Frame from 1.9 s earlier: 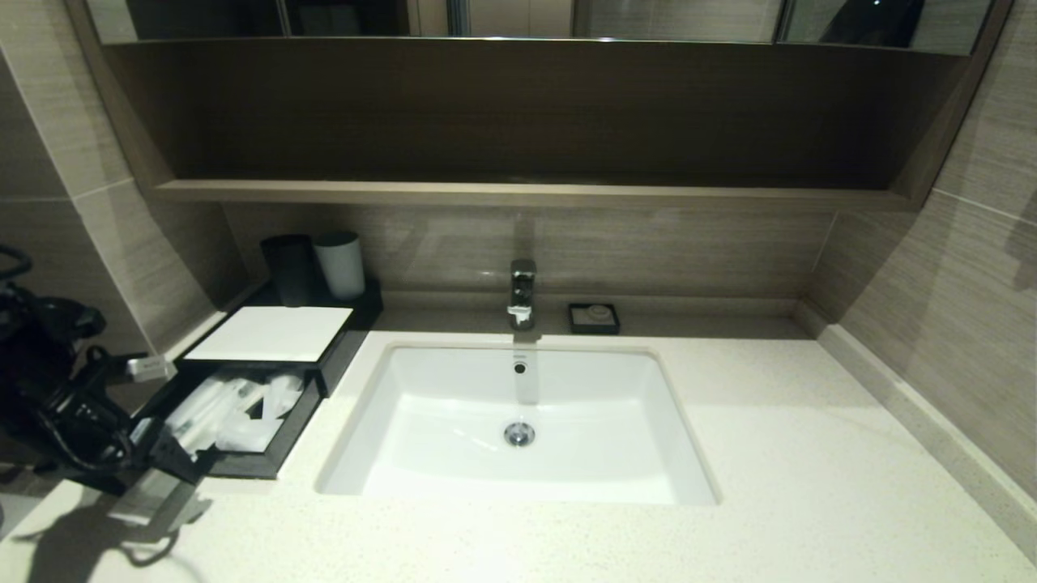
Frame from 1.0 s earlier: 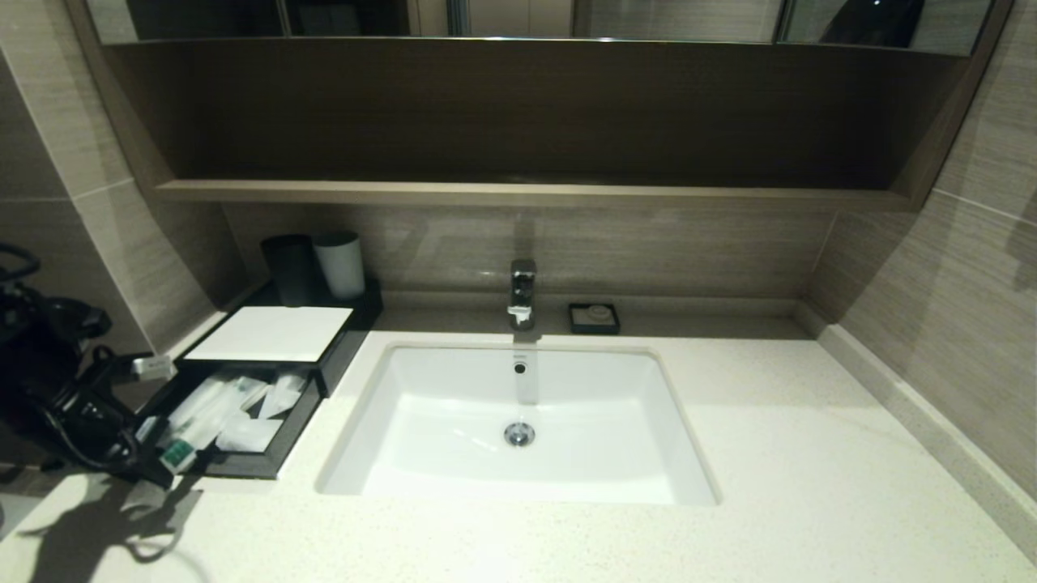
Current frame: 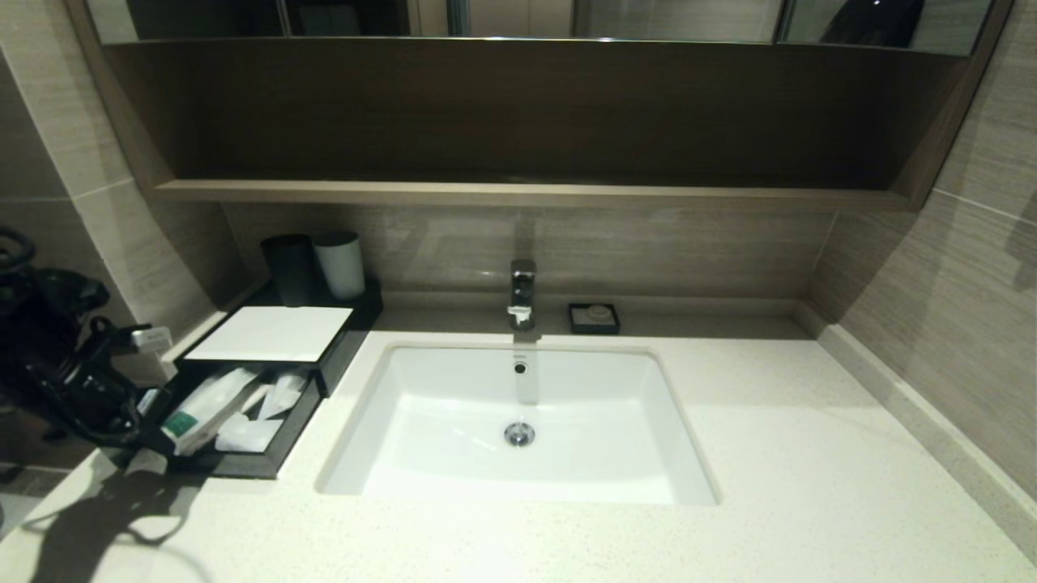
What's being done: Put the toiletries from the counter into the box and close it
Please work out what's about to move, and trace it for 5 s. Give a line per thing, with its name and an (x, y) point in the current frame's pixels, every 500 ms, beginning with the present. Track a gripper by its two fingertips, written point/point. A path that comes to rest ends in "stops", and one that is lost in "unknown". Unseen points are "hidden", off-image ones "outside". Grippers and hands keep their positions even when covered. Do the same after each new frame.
toiletry packet with green label: (162, 447) (177, 438) (186, 430) (192, 426) (196, 422) (201, 419) (207, 414) (212, 413) stops
robot's left gripper: (165, 454)/(169, 454) (183, 444)/(187, 443) (189, 437)/(193, 436) (193, 432)/(197, 432) (202, 428)/(206, 428) (208, 422)/(212, 422) (213, 415)/(217, 415) (221, 416)/(225, 416) (215, 413)/(229, 412) (197, 413)/(245, 410) (176, 392)/(239, 388)

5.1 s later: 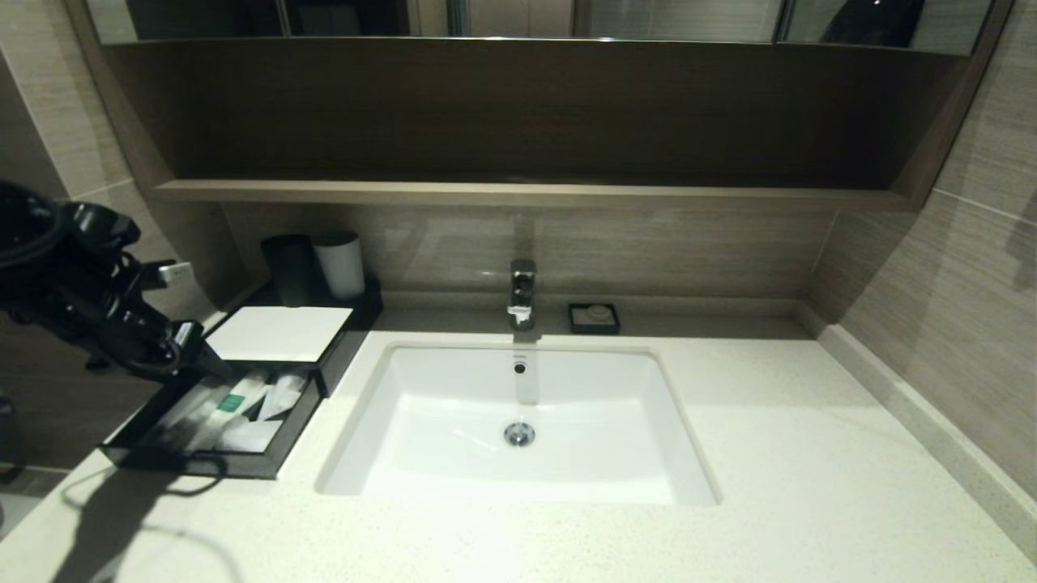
toiletry packet with green label: (217, 419) (217, 419) (217, 419) (217, 419) (217, 419) (217, 419) (217, 419) (217, 419) (221, 415) (227, 408) (232, 402)
black box drawer: (220, 419) (220, 419) (220, 419) (220, 419) (220, 419) (220, 419) (220, 419) (220, 419) (226, 414) (233, 406) (238, 401)
robot's left gripper: (175, 382)/(227, 379) (145, 422)/(147, 422) (111, 484)/(114, 484) (119, 503)/(121, 503) (136, 498)/(138, 498) (149, 489)/(152, 489) (164, 488)/(166, 488) (181, 481)/(183, 481) (193, 470)/(195, 470) (206, 456)/(208, 456) (219, 454)/(221, 454)

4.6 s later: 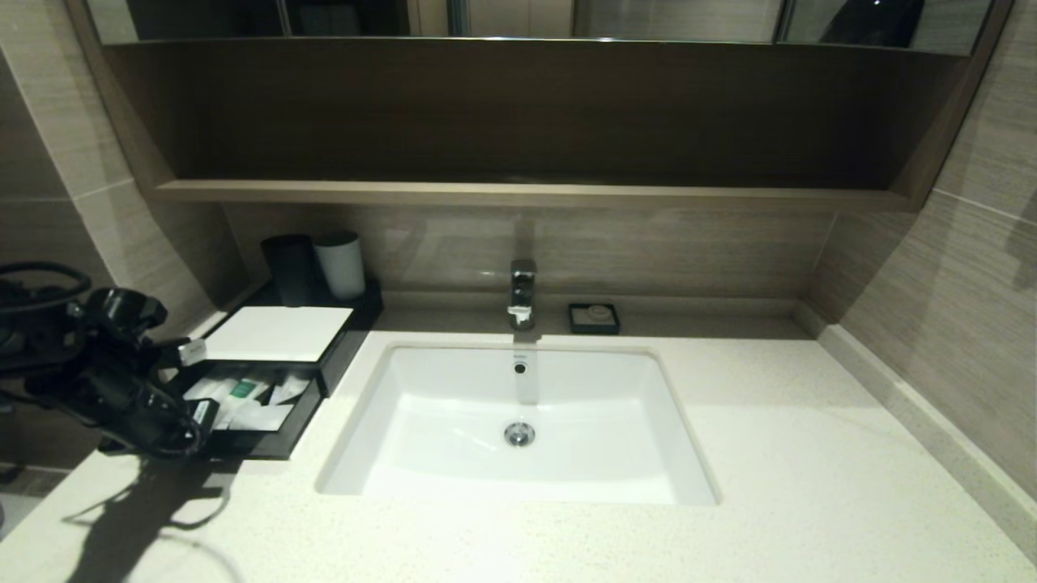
toiletry packet with green label: (228, 406) (233, 401) (237, 396) (242, 390) (250, 380) hidden hidden hidden hidden hidden hidden
black box drawer: (235, 405) (239, 400) (243, 394) (248, 388) (256, 377) (261, 370) (265, 365) stops
robot's left gripper: (207, 455)/(209, 455) (221, 453)/(223, 453) (229, 448)/(231, 448) (232, 433)/(234, 433) (237, 414)/(238, 414) (243, 406)/(245, 405) (247, 394)/(249, 394) (248, 387)/(250, 386) (247, 386)/(249, 386) (243, 389)/(245, 389) (250, 397)/(252, 397)

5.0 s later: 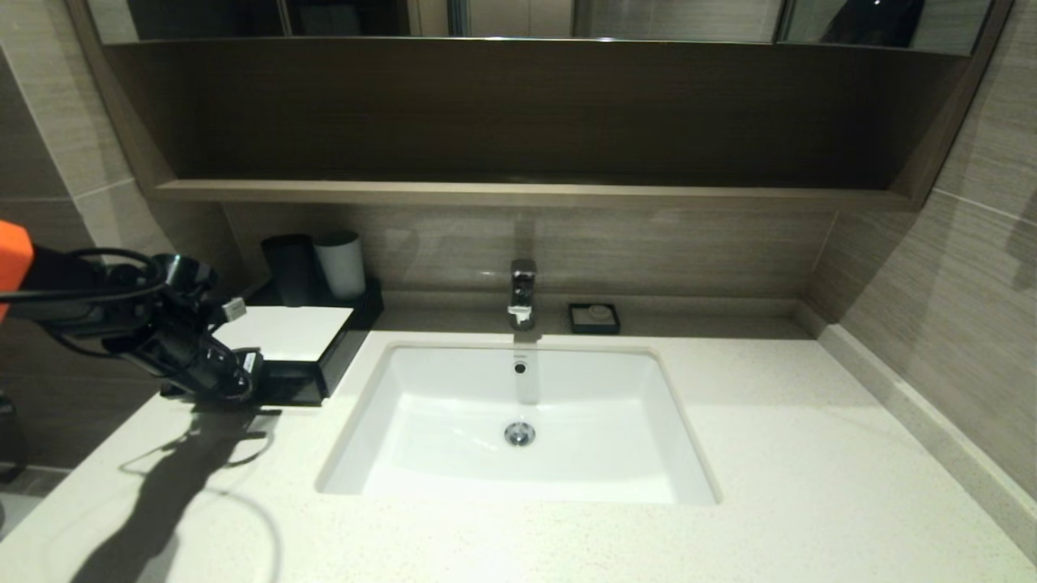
robot's left gripper: (250, 397)/(252, 397) (255, 395)/(256, 394) (255, 386)/(257, 385) (256, 380)/(258, 380) (254, 370)/(256, 370) (237, 376)/(239, 376) (221, 383)/(223, 383) (188, 373)/(191, 373) (123, 412)/(126, 412) (30, 483)/(34, 483) outside

